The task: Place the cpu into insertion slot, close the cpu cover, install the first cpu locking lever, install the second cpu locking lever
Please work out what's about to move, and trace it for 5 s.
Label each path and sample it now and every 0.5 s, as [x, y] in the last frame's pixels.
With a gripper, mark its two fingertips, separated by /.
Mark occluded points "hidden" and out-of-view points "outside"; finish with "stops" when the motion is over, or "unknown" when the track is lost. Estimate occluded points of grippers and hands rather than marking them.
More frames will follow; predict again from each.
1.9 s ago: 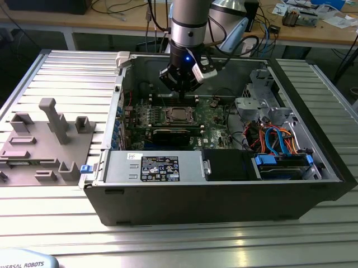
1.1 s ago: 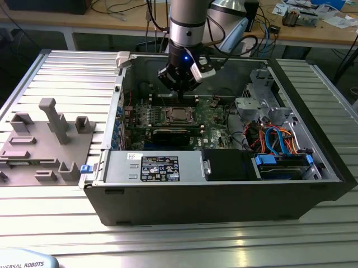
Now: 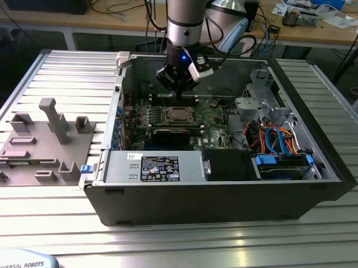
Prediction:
gripper: [177, 100]/[177, 100] [176, 100]/[176, 100] [175, 100]/[175, 100] [174, 100]/[174, 100] [173, 100]/[172, 100] [171, 100]/[171, 100] [170, 100]/[170, 100] [169, 100]/[169, 100] stops

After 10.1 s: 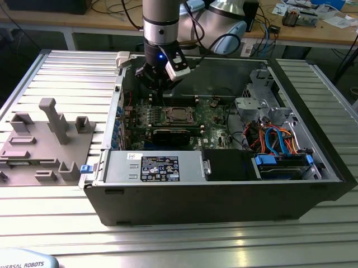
gripper: [160, 99]/[160, 99] [160, 99]/[159, 99] [159, 99]/[159, 99] [158, 99]/[158, 99] [156, 98]/[155, 98] [155, 97]/[155, 97] [155, 95]/[155, 95] stops

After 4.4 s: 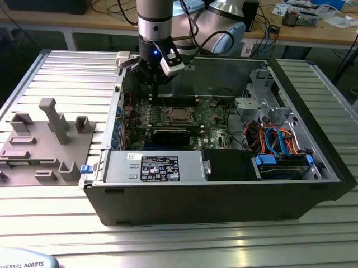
gripper: [156, 94]/[155, 94] [156, 94]/[156, 94] [158, 94]/[158, 94] [160, 94]/[159, 94] [161, 94]/[161, 94] [162, 94]/[162, 94] [163, 94]/[162, 94] stops

